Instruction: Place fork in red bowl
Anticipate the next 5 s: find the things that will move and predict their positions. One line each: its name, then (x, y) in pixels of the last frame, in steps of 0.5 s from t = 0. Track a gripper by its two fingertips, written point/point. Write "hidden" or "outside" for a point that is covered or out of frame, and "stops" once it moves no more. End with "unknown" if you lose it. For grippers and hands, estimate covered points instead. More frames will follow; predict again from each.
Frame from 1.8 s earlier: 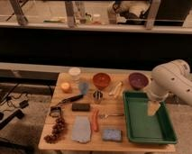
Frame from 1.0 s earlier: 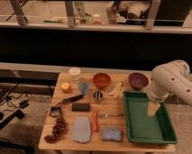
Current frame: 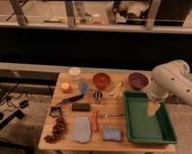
robot's right gripper: (153, 114)/(147, 92) (150, 115)/(144, 92) (136, 115)/(129, 93) (128, 118)/(121, 96) (123, 121)/(115, 100) (118, 122)/(110, 102) (118, 122)/(110, 102) (117, 122)/(109, 102) (114, 122)/(106, 103) (112, 122)/(105, 104) (112, 123)/(106, 105)

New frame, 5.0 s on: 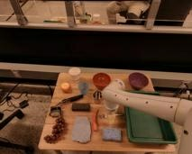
robot's right gripper: (112, 123)/(106, 105) (114, 123)/(109, 105) (115, 124)/(110, 105) (115, 124)/(110, 106) (115, 124)/(111, 107) (115, 122)/(111, 109) (115, 122)/(111, 109) (113, 122)/(109, 109) (111, 120)/(108, 111) (111, 118)/(110, 113) (112, 117)/(110, 113)

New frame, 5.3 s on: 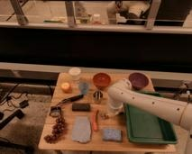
metal fork: (112, 115) (109, 113) (105, 105) (101, 98) (100, 95) (100, 95) (102, 94) (106, 93) (110, 90) (111, 86) (111, 82)
robot's right gripper: (111, 116)/(110, 112) (108, 115)/(107, 111) (103, 109)/(101, 105) (99, 102)/(97, 98) (99, 97)/(97, 94) (99, 97)/(97, 94) (101, 95)/(99, 91) (105, 94)/(104, 90) (109, 91)/(108, 87) (113, 87)/(112, 83) (114, 84)/(113, 80)

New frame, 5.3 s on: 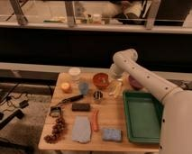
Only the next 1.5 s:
metal fork: (112, 80) (109, 79) (106, 79) (104, 78)
robot's right gripper: (111, 82)/(111, 78) (108, 80)/(108, 76) (105, 80)/(104, 76) (103, 80)/(102, 76)

